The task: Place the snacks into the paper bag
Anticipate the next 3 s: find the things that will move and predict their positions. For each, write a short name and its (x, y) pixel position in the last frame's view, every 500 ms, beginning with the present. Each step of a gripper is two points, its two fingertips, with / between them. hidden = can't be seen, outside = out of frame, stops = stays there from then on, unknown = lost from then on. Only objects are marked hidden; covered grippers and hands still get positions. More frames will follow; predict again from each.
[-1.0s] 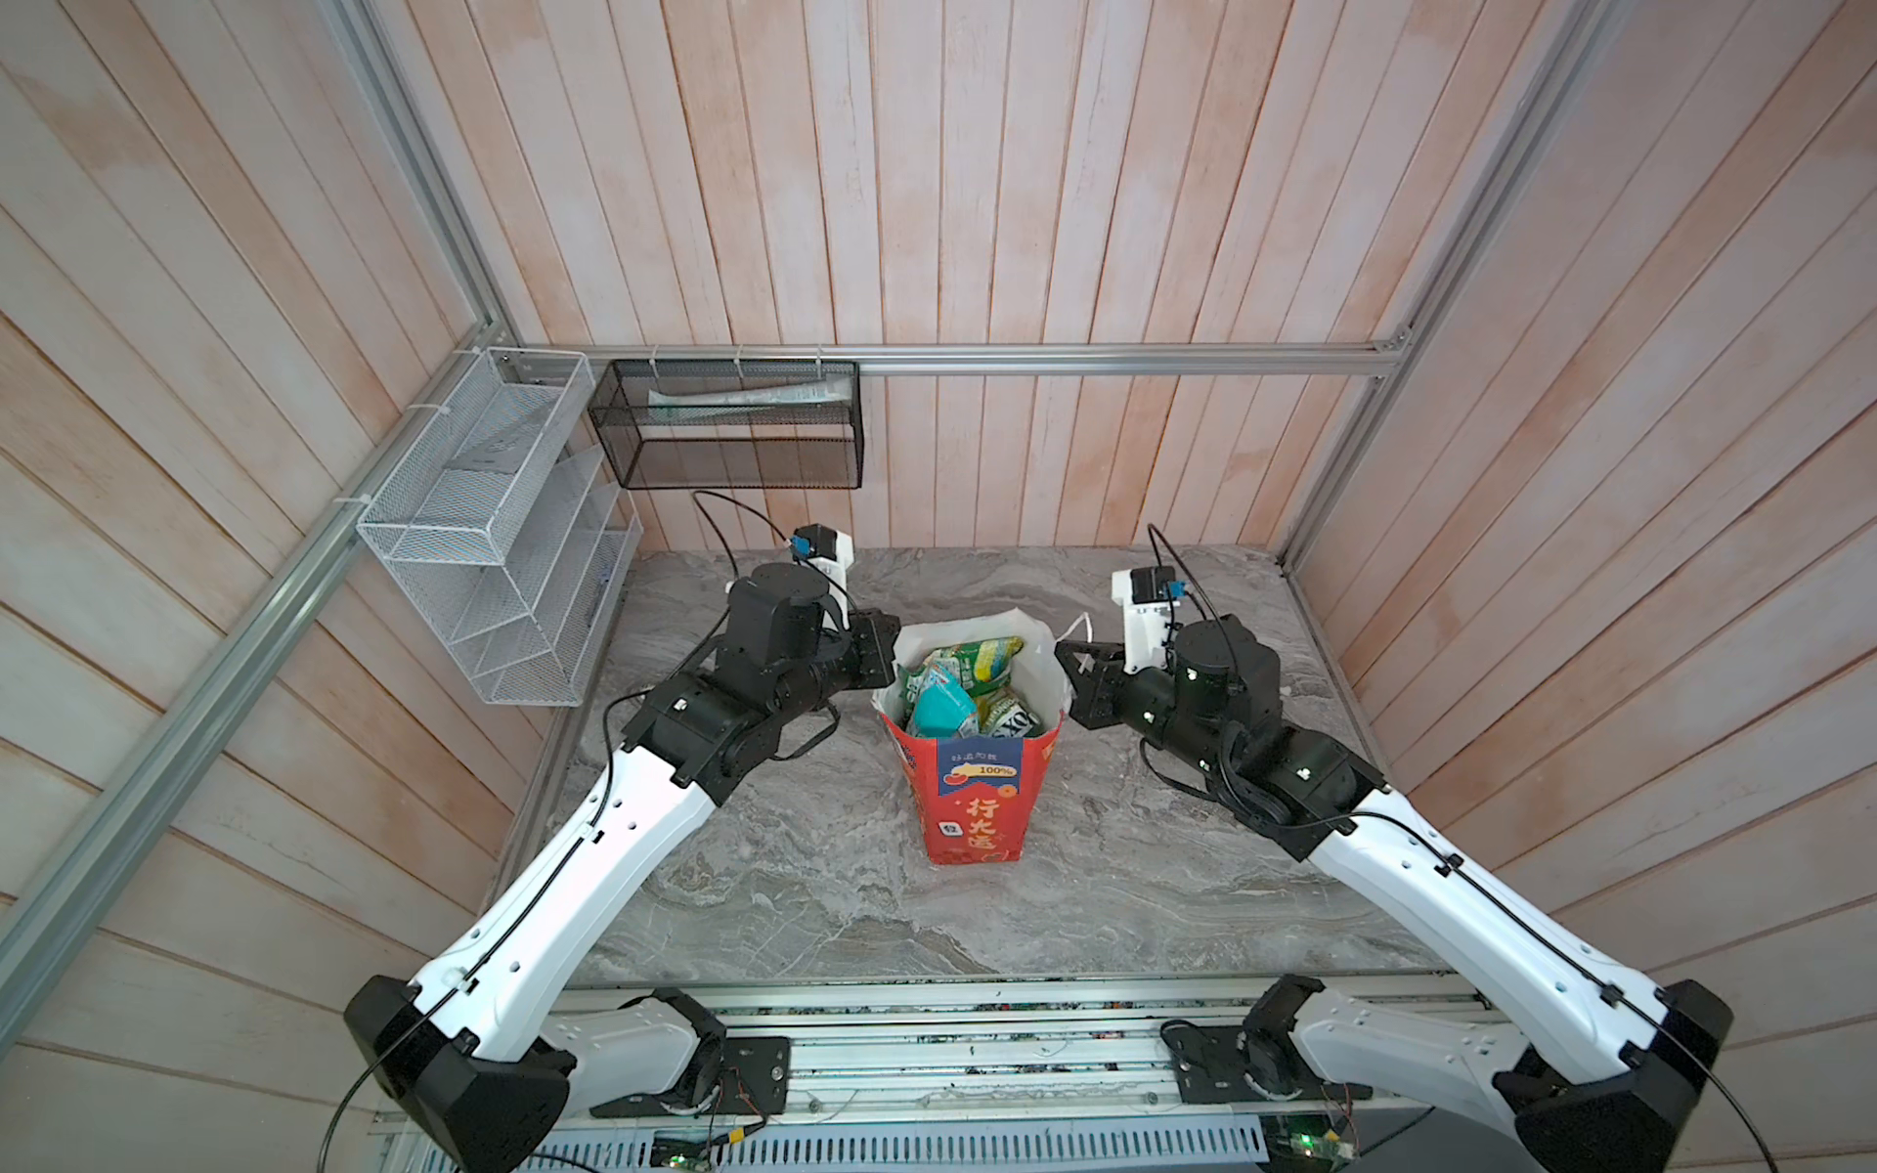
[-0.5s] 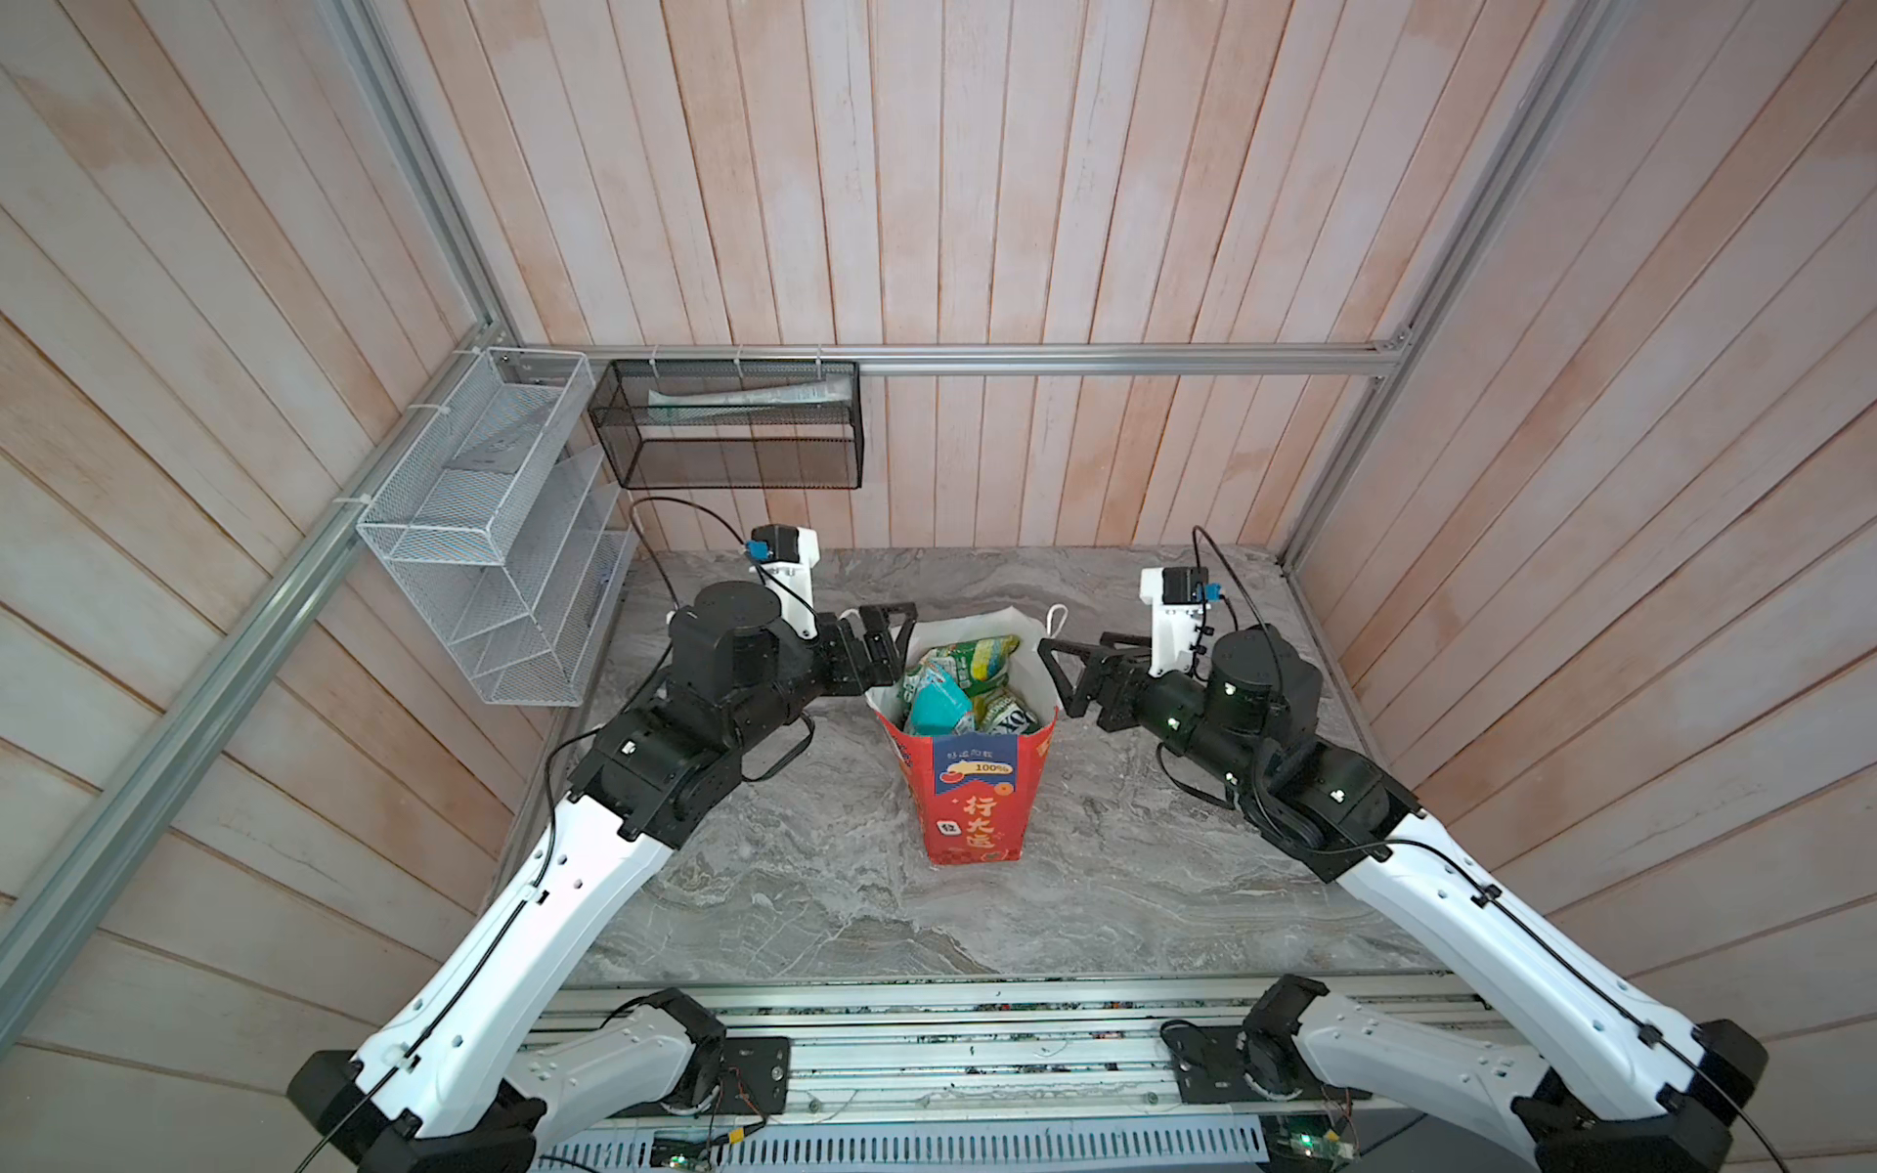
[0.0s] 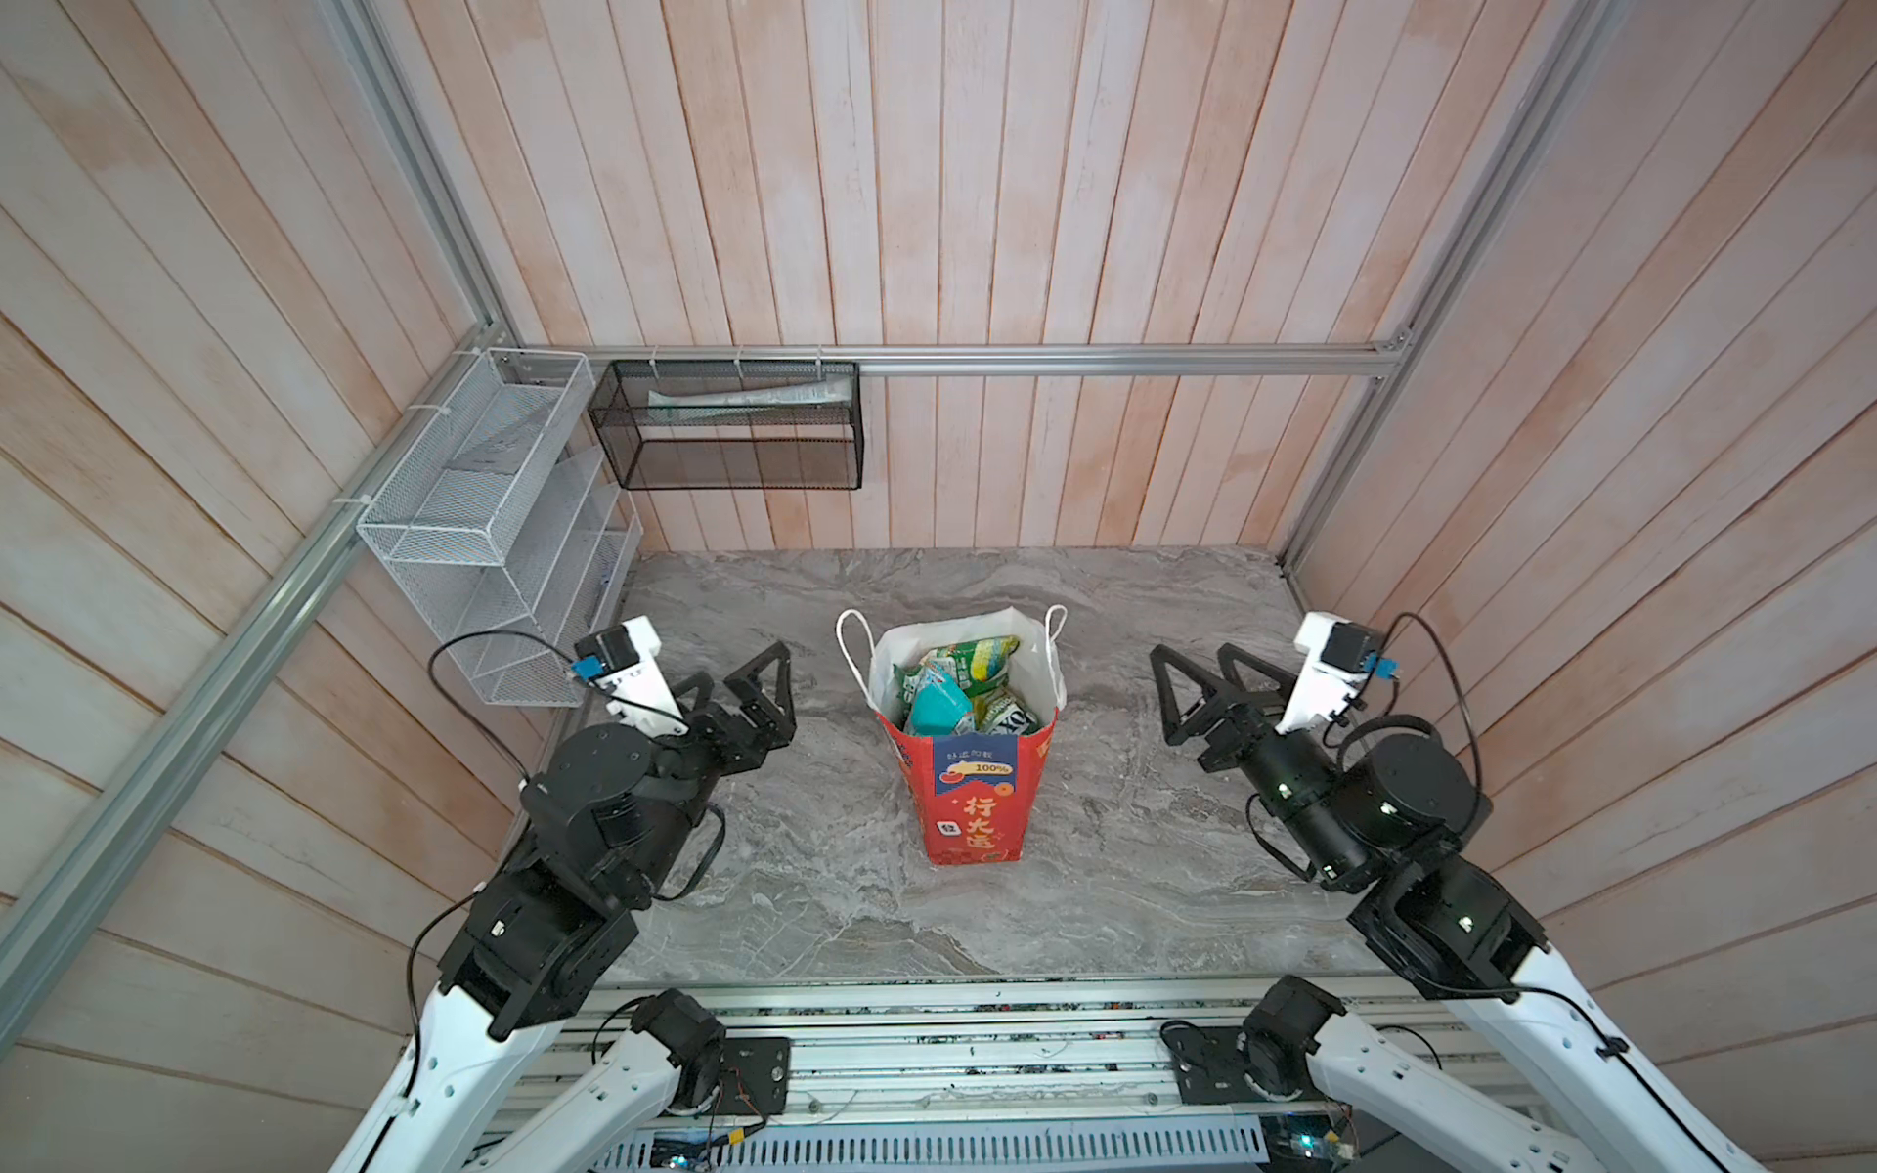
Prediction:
left gripper: (783, 645)/(780, 727) (735, 698)/(688, 763) (710, 715)/(641, 763) (721, 713)/(644, 745) (730, 710)/(651, 735) (737, 703)/(660, 719) (741, 696)/(663, 708)
right gripper: (1155, 651)/(1226, 648) (1179, 651)/(1249, 673) (1191, 669)/(1263, 694) (1201, 698)/(1274, 711) (1203, 712)/(1277, 721) (1186, 722)/(1257, 728) (1191, 706)/(1262, 711)

